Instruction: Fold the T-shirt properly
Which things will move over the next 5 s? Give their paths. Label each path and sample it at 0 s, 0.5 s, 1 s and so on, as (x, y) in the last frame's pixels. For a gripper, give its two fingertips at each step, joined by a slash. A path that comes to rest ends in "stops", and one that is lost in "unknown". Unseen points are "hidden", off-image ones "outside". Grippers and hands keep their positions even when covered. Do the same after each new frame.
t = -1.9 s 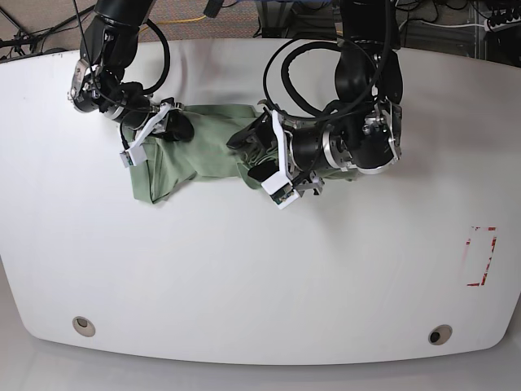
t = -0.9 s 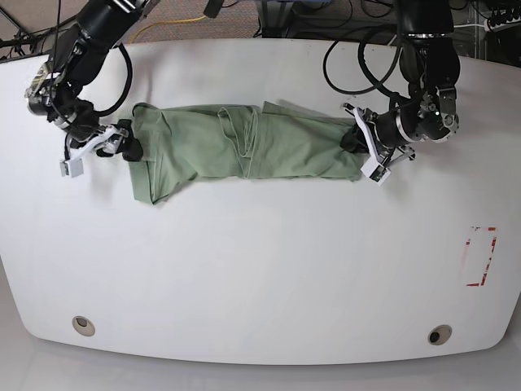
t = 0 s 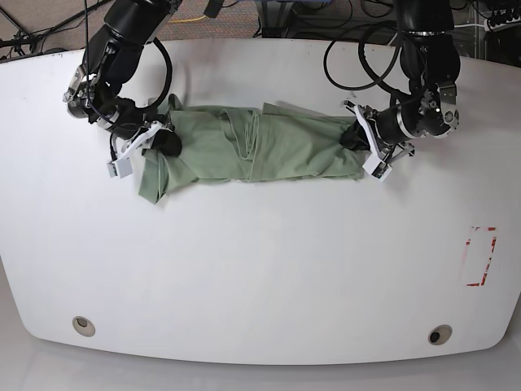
green T-shirt: (247, 147) (253, 155) (291, 166) (294, 155) (295, 151) (295, 150) (306, 144) (312, 139) (311, 140) (315, 143) (330, 153)
robot's left gripper: (347, 152)/(345, 151) (336, 152)/(335, 151) (325, 148)/(323, 147) (324, 148)/(322, 147) (378, 176)/(376, 175) (414, 156)/(412, 155) (401, 146)/(399, 146) (391, 158)/(389, 157) (311, 148)/(309, 146) (334, 131)/(332, 129) (359, 179)/(358, 178)
robot's right gripper: (173, 158)/(170, 158) (198, 171)/(195, 172) (301, 161)/(297, 165) (320, 152)/(291, 177) (297, 130)/(268, 158) (299, 145)/(288, 155) (350, 107)/(342, 120) (341, 99)/(324, 132) (292, 171)/(275, 187) (284, 179)/(277, 185) (282, 138)/(276, 144)

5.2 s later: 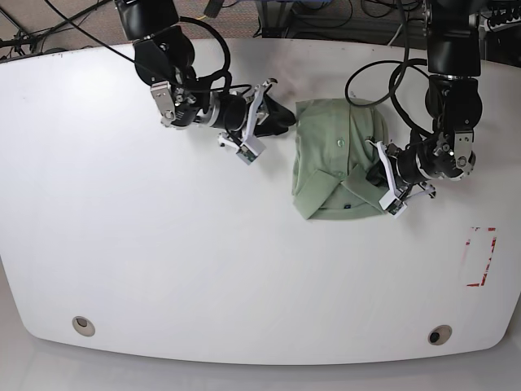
green T-shirt: (339, 160) (342, 157) (347, 165) (411, 159) (495, 147) (503, 147) stops
robot's left gripper: (370, 189)/(368, 188) (369, 199)/(353, 187) (347, 172)/(322, 166) (464, 170)/(441, 168) outside/(509, 162) (510, 189)/(484, 180) (431, 185)/(401, 179) (394, 127)/(364, 121) (379, 19)/(356, 14) outside outside
robot's right gripper: (294, 127)/(287, 133) (303, 137)/(297, 144) (273, 150)/(266, 156) (268, 156)/(261, 163) (258, 157)/(251, 164) (250, 156)/(243, 164) (198, 175)/(190, 181) (167, 138)/(158, 142) (164, 44)/(155, 47) outside outside

